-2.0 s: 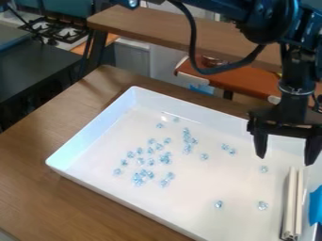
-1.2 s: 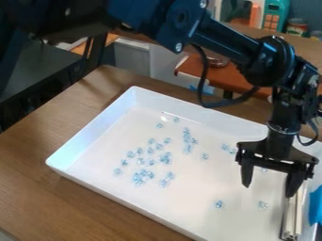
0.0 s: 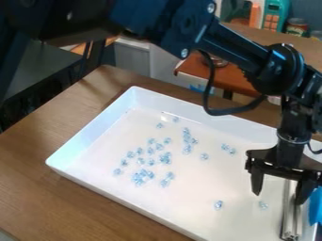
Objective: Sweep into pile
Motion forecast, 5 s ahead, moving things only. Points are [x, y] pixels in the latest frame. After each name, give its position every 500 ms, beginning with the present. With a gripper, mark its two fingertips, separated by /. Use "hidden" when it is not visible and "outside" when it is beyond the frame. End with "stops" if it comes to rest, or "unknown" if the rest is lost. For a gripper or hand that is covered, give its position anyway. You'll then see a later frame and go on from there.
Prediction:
silver metal bar: [293, 204] [295, 204] [291, 204] [291, 204] [291, 204] [291, 204] [286, 202] [275, 197] [251, 182] [233, 172] [206, 163]
small blue beads: [169, 158] [169, 158] [169, 158] [169, 158] [169, 158] [169, 158] [167, 157] [166, 157] [165, 156] [162, 156] [155, 155]
black robot gripper: [257, 194]/[298, 204] [264, 195]/[305, 205] [272, 185]/[317, 194] [276, 183]/[320, 191] [273, 189]/[313, 198] [270, 195]/[306, 204] [270, 196]/[299, 203] [267, 192]/[288, 196] [243, 178]/[262, 181] [225, 167]/[243, 171] [199, 157]/[216, 161]

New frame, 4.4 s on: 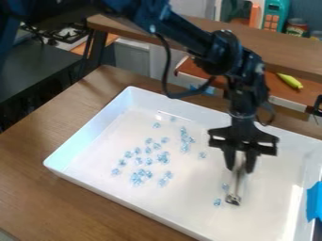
silver metal bar: [238, 174] [211, 165] [184, 156] [157, 146] [155, 141] [161, 136] [194, 161] [228, 189] [226, 195] [199, 190] [162, 171]
small blue beads: [164, 156] [156, 155] [148, 154] [140, 154] [130, 152] [119, 150] [117, 149] stops
black robot gripper: [230, 170]/[249, 173] [204, 159]/[222, 163] [178, 149]/[194, 154] [153, 139]/[167, 144] [151, 131]/[167, 137] [156, 124]/[172, 131] [189, 150]/[207, 156] [222, 177]/[241, 184] [220, 184]/[239, 190] [193, 180]/[210, 186] [157, 161]/[173, 167]

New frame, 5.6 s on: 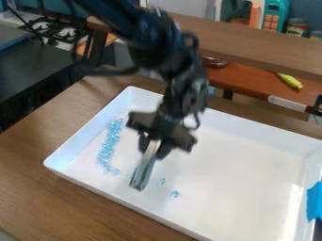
silver metal bar: [146, 164] [194, 155] [208, 169] [192, 170] [170, 167] [147, 162] [117, 149] [110, 139] [123, 137] [140, 137] [158, 136]
small blue beads: [116, 149] [116, 149] [116, 149] [116, 149] [115, 149] [114, 149] [106, 148] [99, 149] stops
black robot gripper: [142, 151]/[158, 158] [189, 145]/[207, 151] [203, 159]/[221, 165] [190, 160]/[207, 167] [168, 156]/[185, 163] [145, 150]/[161, 158] [114, 138]/[129, 145] [106, 128]/[122, 134] [119, 126]/[135, 132] [137, 127]/[152, 132] [155, 128]/[170, 132]

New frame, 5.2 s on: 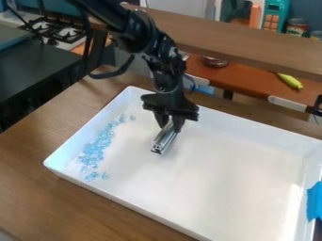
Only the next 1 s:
silver metal bar: [166, 136] [157, 138] [148, 140]
black robot gripper: [163, 128]/[177, 132] [151, 131]/[166, 132] [139, 135]/[154, 133]

